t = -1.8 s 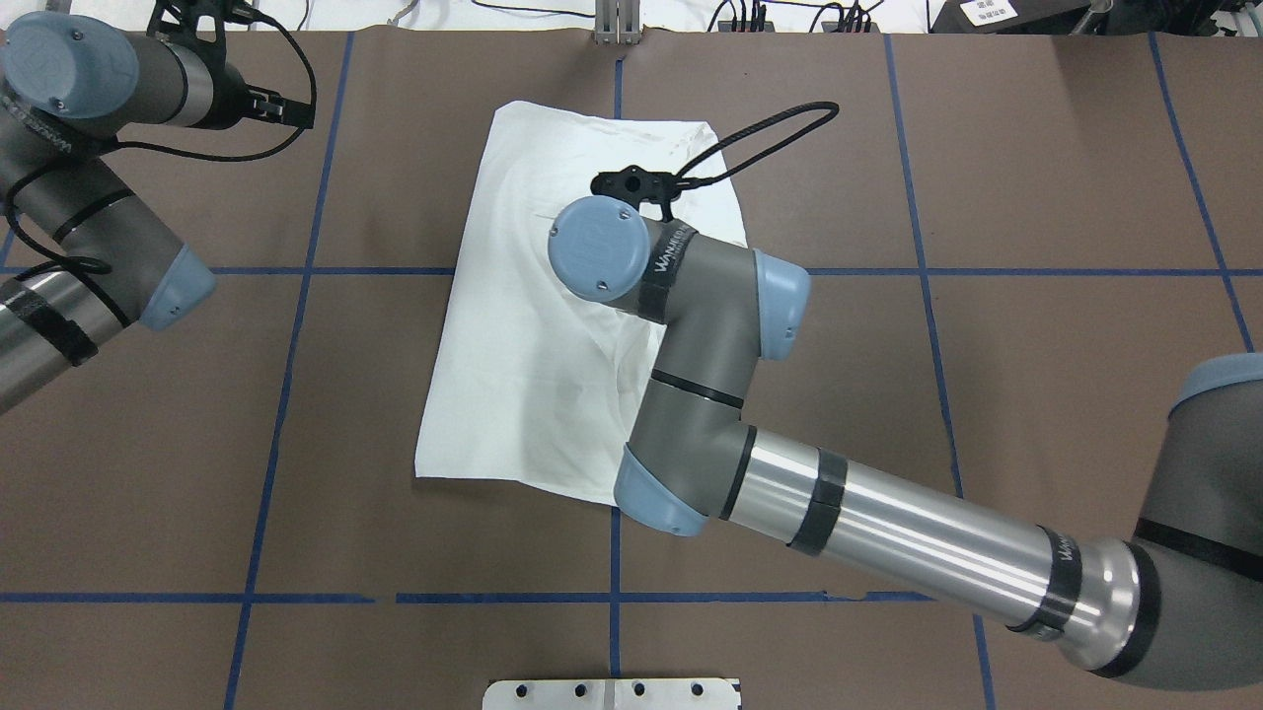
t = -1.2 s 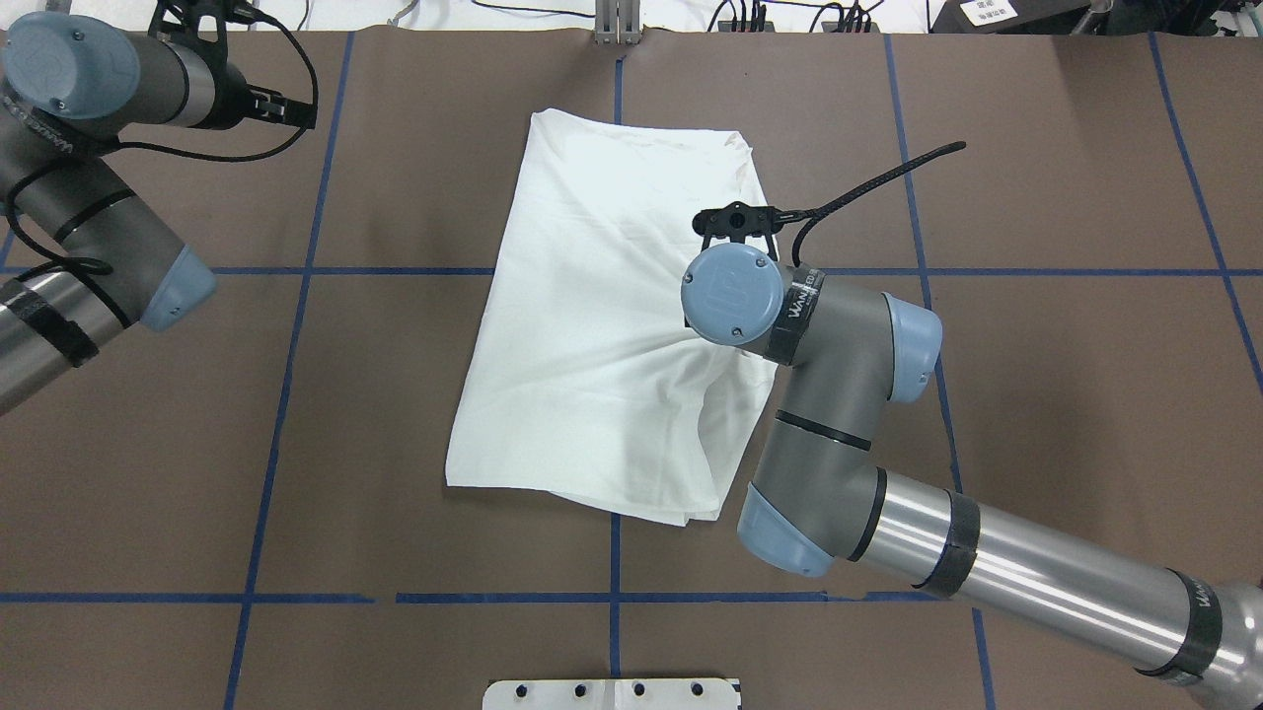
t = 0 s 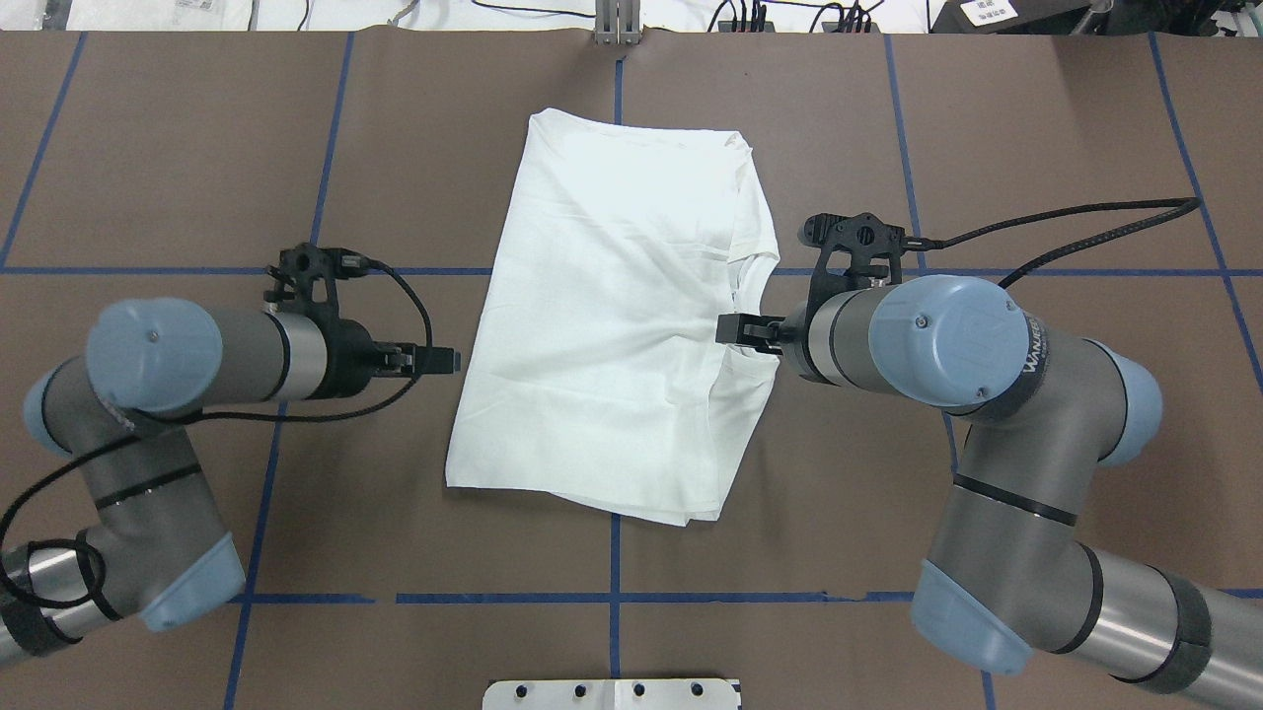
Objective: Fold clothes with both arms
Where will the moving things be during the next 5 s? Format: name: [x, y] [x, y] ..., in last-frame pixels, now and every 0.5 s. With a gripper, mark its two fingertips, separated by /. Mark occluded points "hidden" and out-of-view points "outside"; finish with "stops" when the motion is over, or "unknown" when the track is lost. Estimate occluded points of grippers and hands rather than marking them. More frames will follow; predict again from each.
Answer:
robot's left gripper: [394, 354]/[456, 357] [432, 426]/[494, 427] [443, 441]/[496, 443] [452, 450]/[496, 452] [460, 456]/[496, 458] [482, 455]/[484, 455] stops
robot's right gripper: [734, 333]/[811, 344] [735, 334]/[813, 346] [735, 334]/[813, 346] [735, 334]/[813, 345] [736, 334]/[813, 346] [724, 349]/[800, 371] [711, 409]/[774, 456] [692, 461]/[741, 513] [671, 475]/[715, 528] [658, 475]/[698, 524] [652, 484]/[679, 518]

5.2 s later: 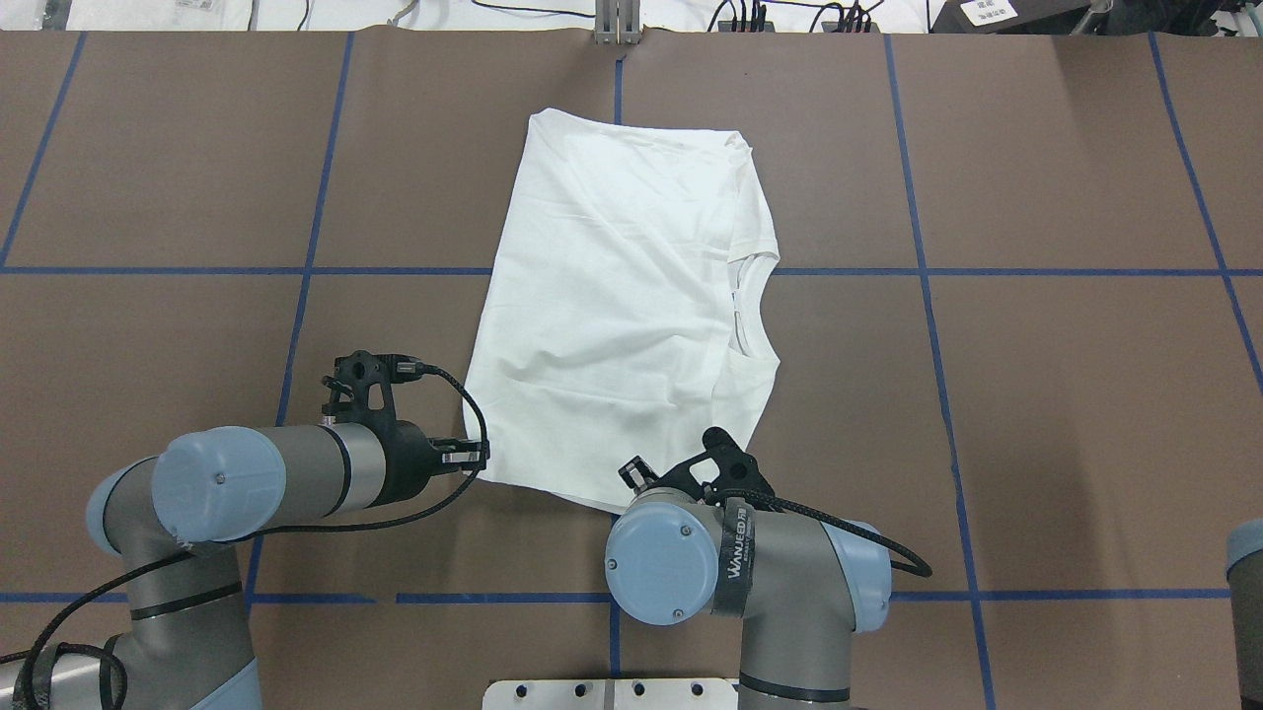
white T-shirt: [616, 321] [623, 323] [624, 387] [627, 390] [625, 372] [621, 352] [603, 318] [599, 307] stops
robot's left gripper: [487, 448]/[488, 448] [494, 460]/[496, 460] [479, 490]/[481, 490] [495, 478]/[497, 478] [504, 383]/[506, 383] [508, 300]/[510, 300] [507, 231]/[509, 231] [467, 192]/[507, 197] [404, 176]/[470, 197] [387, 167]/[452, 191] [386, 166]/[452, 190]
robot's right gripper: [662, 494]/[673, 508] [700, 483]/[703, 488] [728, 544]/[733, 549] [723, 502]/[728, 507] [706, 357]/[711, 361] [690, 282]/[694, 285] [695, 254]/[704, 260] [668, 218]/[716, 250] [622, 234]/[683, 272] [608, 256]/[668, 284] [678, 212]/[738, 230]

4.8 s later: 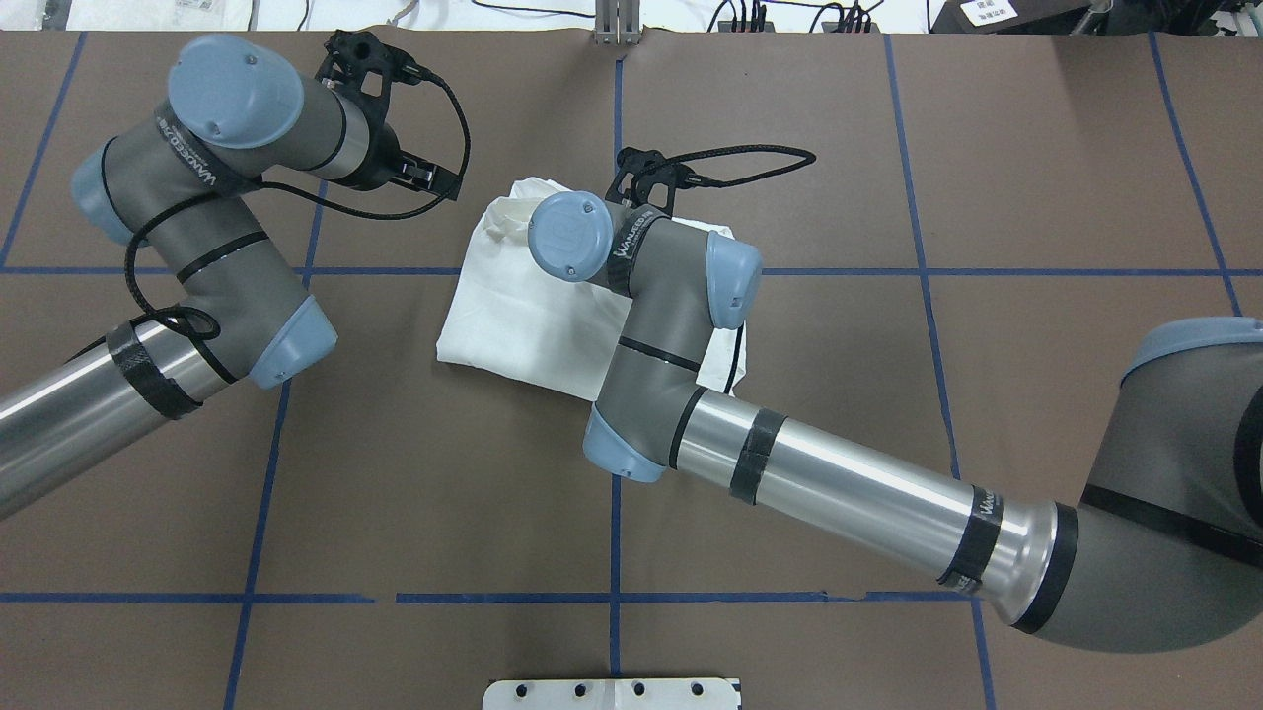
robot's left gripper: [386, 166]/[452, 190] [392, 181]/[458, 202] [450, 250]/[515, 266] [480, 225]/[544, 236] [442, 139]/[507, 147] [421, 118]/[489, 129] [271, 100]/[344, 131] outside/[26, 141] outside outside outside
robot's right gripper: [643, 239]/[703, 260] [733, 151]/[795, 165] [728, 126]/[795, 139] [734, 128]/[802, 142] [743, 134]/[810, 148] [759, 146]/[829, 155] [907, 139]/[986, 135] [1165, 161]/[1250, 143] outside outside outside

